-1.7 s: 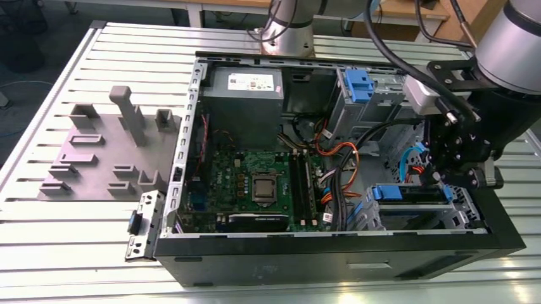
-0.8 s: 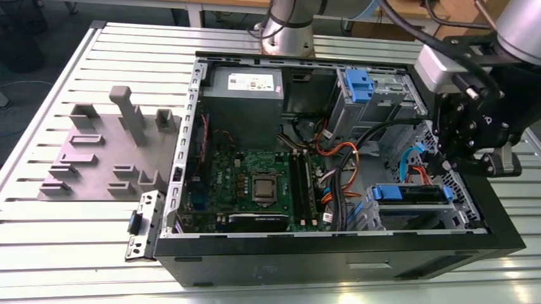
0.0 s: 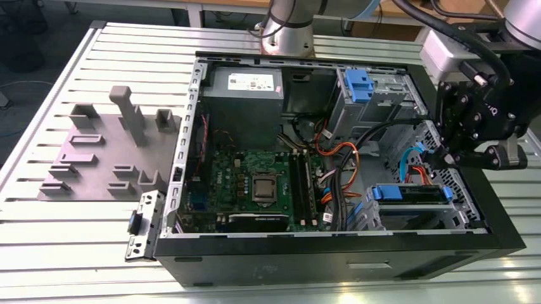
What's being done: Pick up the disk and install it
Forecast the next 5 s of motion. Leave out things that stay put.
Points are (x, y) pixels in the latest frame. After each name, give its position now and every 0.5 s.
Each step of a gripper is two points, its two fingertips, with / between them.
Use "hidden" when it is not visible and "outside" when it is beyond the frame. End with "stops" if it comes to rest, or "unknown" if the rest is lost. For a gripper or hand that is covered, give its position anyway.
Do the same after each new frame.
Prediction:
gripper: (438, 165)/(439, 166) (436, 164)/(436, 165) (435, 162)/(435, 163) (433, 158)/(433, 159) (430, 155)/(430, 156) (428, 152)/(428, 153) (428, 151)/(429, 152) (427, 151)/(428, 151) (424, 144)/(428, 152) (423, 144)/(430, 156) (422, 148)/(430, 160)

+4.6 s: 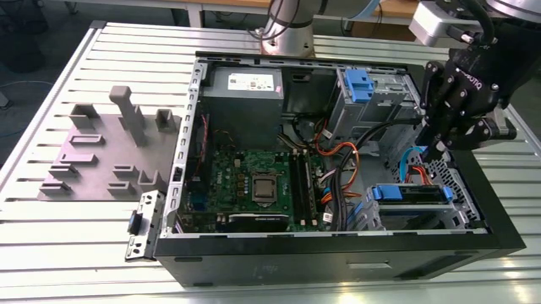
gripper: (423, 145)/(430, 157) (422, 148)/(429, 160) (422, 151)/(429, 163) (422, 155)/(429, 167) (420, 158)/(428, 170) (422, 163)/(424, 167) (421, 166)/(423, 169) (415, 166)/(416, 169) (412, 165)/(414, 168) (412, 169)/(414, 172) (413, 172)/(415, 175)

